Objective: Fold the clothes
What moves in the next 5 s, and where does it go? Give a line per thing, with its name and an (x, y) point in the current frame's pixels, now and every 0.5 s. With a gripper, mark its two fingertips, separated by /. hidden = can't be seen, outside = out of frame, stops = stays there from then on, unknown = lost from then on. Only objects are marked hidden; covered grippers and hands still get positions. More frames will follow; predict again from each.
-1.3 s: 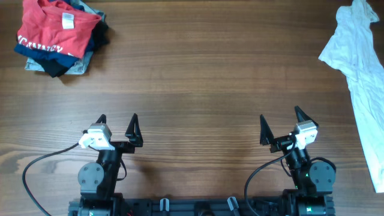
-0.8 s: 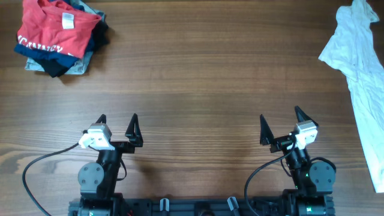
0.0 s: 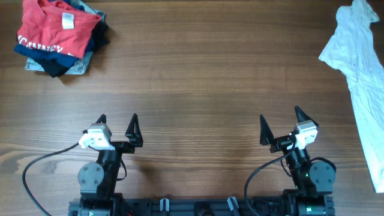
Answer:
robot's right gripper: (263, 116)/(295, 108) (263, 116)/(295, 108) (263, 116)/(295, 108) (256, 121)/(273, 113) (288, 61)/(312, 71) (347, 41)/(375, 56) (353, 59)/(377, 67) (348, 54)/(370, 61) (353, 56)/(364, 60) (355, 61)/(356, 61) (357, 45)/(357, 45)

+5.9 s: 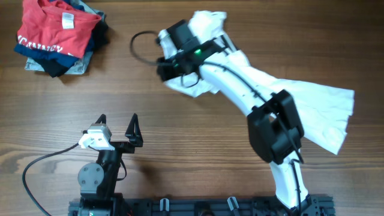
white T-shirt with black print: (262, 83) (221, 94) stops
robot's left gripper: (105, 115)/(134, 115) (105, 115)/(134, 115) (105, 115)/(134, 115) (105, 115)/(134, 115) (118, 104)/(144, 114) (123, 116)/(150, 105) (124, 120)/(151, 111) (130, 122)/(149, 115) (142, 116)/(143, 116) stops
robot's right gripper: (157, 71)/(157, 71) (115, 106)/(125, 100) (225, 56)/(255, 61) (316, 80)/(339, 103) (311, 84)/(328, 108) (304, 80)/(321, 103) (302, 80)/(319, 103) (301, 81)/(319, 104) (305, 75)/(323, 97) (331, 64)/(348, 87) (304, 75)/(321, 92)

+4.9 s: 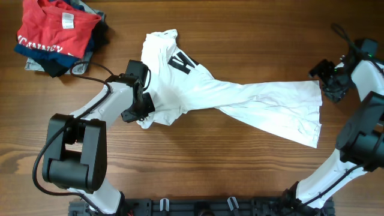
white T-shirt with black print: (220, 94) (220, 94) (220, 94) (220, 94) (220, 94) (224, 93) (222, 100) (211, 109) (205, 95) (228, 83) (221, 94)
robot's left gripper: (142, 116)/(142, 116) (142, 116)/(142, 116) (142, 116)/(142, 116) (142, 115)/(142, 115) (142, 115)/(142, 115) (139, 114)/(139, 114) (119, 114)/(119, 114) (73, 117)/(73, 117) (58, 21)/(58, 21) (128, 6)/(139, 2) (105, 53)/(140, 43)
robot's right gripper: (309, 76)/(325, 93) (302, 80)/(321, 96) (309, 82)/(318, 91) (310, 77)/(321, 87) (311, 84)/(315, 88) (327, 76)/(327, 76) (354, 72)/(355, 73) (363, 72)/(363, 72) outside (340, 10)/(354, 27) (335, 31)/(358, 57)

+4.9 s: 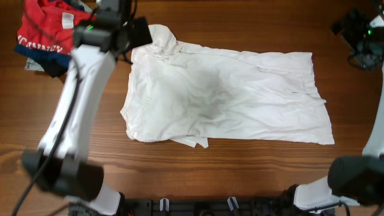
white T-shirt with black print: (221, 94) (221, 94) (221, 94) (221, 94) (221, 94) (219, 96) (218, 97) (217, 98) (217, 98) (218, 99) (217, 104)
robot's left gripper: (110, 42)/(143, 34) (133, 108)/(169, 103) (184, 151)/(209, 151) (191, 148)/(212, 149) (193, 144)/(198, 144) (174, 161)/(174, 161) (175, 163)/(175, 163) (176, 162)/(176, 162) (177, 161)/(177, 161) (173, 162)/(174, 162) (180, 172)/(180, 172)
robot's right gripper: (334, 26)/(356, 52) (329, 60)/(353, 88) (331, 56)/(355, 83) (332, 57)/(357, 83) (317, 74)/(340, 98) (316, 91)/(336, 116) (315, 114)/(330, 141) (328, 125)/(335, 154) (320, 135)/(325, 158) (326, 144)/(326, 145) (335, 141)/(335, 142)

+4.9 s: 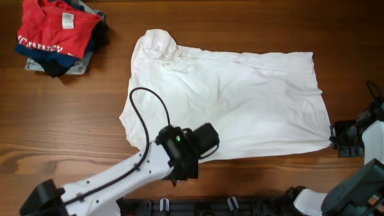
white T-shirt with black print: (217, 103) (217, 106) (217, 106) (216, 106) (216, 107) (216, 106) (217, 103) (216, 99) (216, 95) (215, 91) (215, 91)
robot's left gripper: (179, 174)/(179, 174) (169, 163)/(195, 164) (167, 182)/(184, 182) (165, 186)/(181, 180) (163, 187)/(179, 180) (160, 191)/(160, 191) (159, 164)/(159, 164) (139, 116)/(139, 116) (145, 105)/(147, 102) (155, 138)/(166, 129) (168, 142)/(177, 133)
robot's right gripper: (333, 143)/(333, 143) (335, 142)/(335, 142) (335, 142)/(335, 142) (335, 141)/(335, 142) (334, 141)/(334, 141) (337, 138)/(337, 138) (343, 132)/(343, 132) (343, 122)/(344, 122) (321, 94)/(321, 95) (306, 84)/(315, 110) (298, 89)/(309, 114)

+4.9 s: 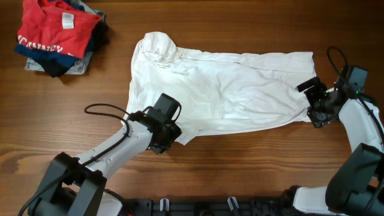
robot's left gripper: (167, 144)/(176, 135) (174, 135)/(174, 135) (173, 107)/(173, 107) (164, 88)/(176, 76) (146, 119)/(157, 113) (157, 122)/(170, 115) (159, 119)/(168, 114) (163, 118)/(163, 118) (143, 95)/(148, 93) (130, 117)/(146, 110) (157, 128)/(159, 127)
robot's right gripper: (298, 89)/(309, 114) (298, 89)/(309, 114) (297, 90)/(309, 114) (297, 91)/(309, 116) (296, 93)/(309, 118) (295, 95)/(309, 119) (295, 96)/(309, 119) (295, 96)/(309, 119) (295, 96)/(309, 119) (301, 106)/(308, 116) (304, 114)/(307, 118)

